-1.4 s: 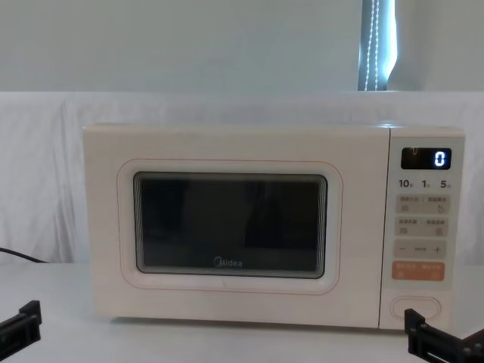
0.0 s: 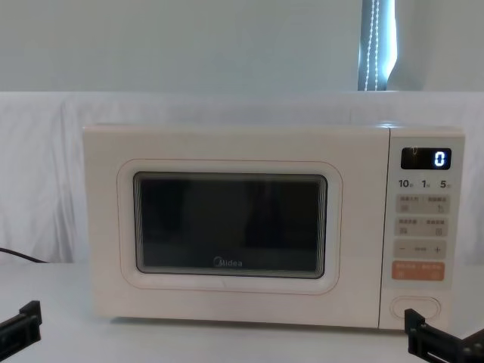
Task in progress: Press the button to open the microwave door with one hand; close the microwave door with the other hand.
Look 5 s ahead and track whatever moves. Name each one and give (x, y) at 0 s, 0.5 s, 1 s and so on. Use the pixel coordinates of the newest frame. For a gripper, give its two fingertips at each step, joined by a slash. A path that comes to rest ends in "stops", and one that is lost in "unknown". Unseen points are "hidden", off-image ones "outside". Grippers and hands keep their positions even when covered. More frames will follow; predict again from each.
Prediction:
right gripper: (411, 318)/(482, 315) (426, 315)/(475, 313) (441, 312)/(466, 311) (452, 310)/(462, 309) (453, 300)/(463, 299) (445, 289)/(455, 288) (432, 294)/(442, 294) (423, 301)/(432, 300) (415, 304)/(424, 303) (407, 307)/(416, 306) (413, 307)/(422, 306)

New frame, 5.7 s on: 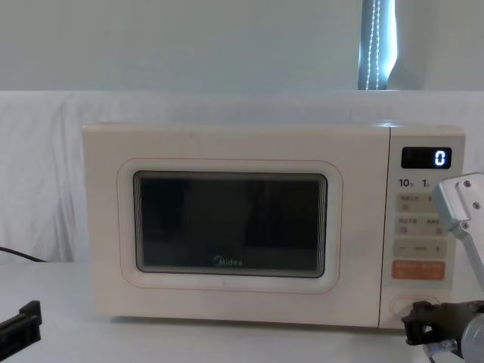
cream microwave door: (236, 225) (236, 225) (235, 225) (234, 225) (219, 233) (182, 251) (98, 256) (93, 256) stops
right gripper: (417, 307)/(426, 306) (417, 309)/(426, 308) (415, 307)/(424, 306) (413, 305)/(422, 304) (412, 304)/(421, 303) (413, 303)/(422, 302) (419, 307)/(428, 306) (424, 302)/(434, 301) (445, 293)/(456, 292) outside outside

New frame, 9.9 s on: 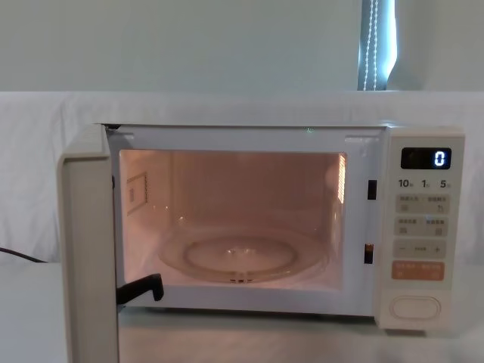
cream microwave door: (89, 256) (89, 256) (89, 256) (89, 256) (139, 253) (189, 251) (221, 245) (233, 239) (238, 233) (239, 229) (239, 227)
left gripper: outside outside outside (60, 211)/(15, 216) (108, 198)/(62, 202) (155, 185)/(108, 188) (199, 163)/(155, 171) (226, 162)/(183, 170) (242, 158)/(199, 166) (253, 149)/(211, 157) (253, 150)/(213, 156)

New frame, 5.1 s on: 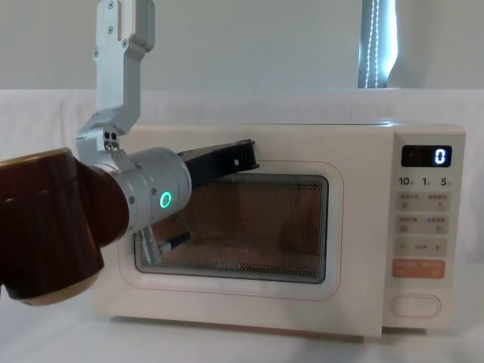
left gripper: (252, 150)/(213, 157) (251, 152)/(212, 157) (251, 153)/(211, 158) (248, 150)/(207, 156) (228, 146)/(179, 151) (199, 160)/(144, 163) (168, 182)/(112, 186) (161, 230)/(101, 219) (157, 275)/(90, 267) (155, 287)/(88, 280) (154, 297)/(87, 290)

